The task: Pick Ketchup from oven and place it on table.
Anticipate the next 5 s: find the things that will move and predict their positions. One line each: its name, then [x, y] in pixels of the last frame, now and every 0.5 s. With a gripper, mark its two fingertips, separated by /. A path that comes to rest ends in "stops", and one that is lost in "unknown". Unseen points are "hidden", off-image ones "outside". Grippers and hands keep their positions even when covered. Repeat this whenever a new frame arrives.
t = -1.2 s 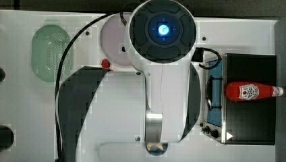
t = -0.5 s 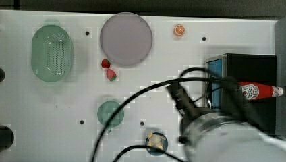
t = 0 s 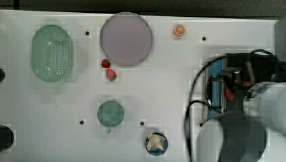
red ketchup bottle: [253, 91] [253, 91] [253, 91] [253, 91] hidden hidden hidden [174, 49] [137, 58] [155, 76] [161, 85]
gripper: [232, 111]/[224, 81] [252, 113]/[249, 87] [261, 96]/[261, 71] [247, 99]/[248, 77] [244, 97]/[244, 82] [253, 95]/[252, 78] [244, 85]/[239, 65] [162, 63]/[148, 44] [129, 83]/[116, 71] [151, 94]/[141, 81] [152, 99]/[143, 88]

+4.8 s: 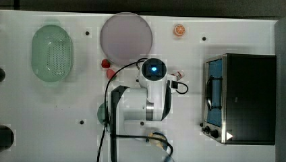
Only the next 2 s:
gripper: [154, 97]/[146, 86] [153, 101]/[143, 88] [156, 98]/[144, 83] [152, 75]/[135, 55] [162, 89]/[139, 59]

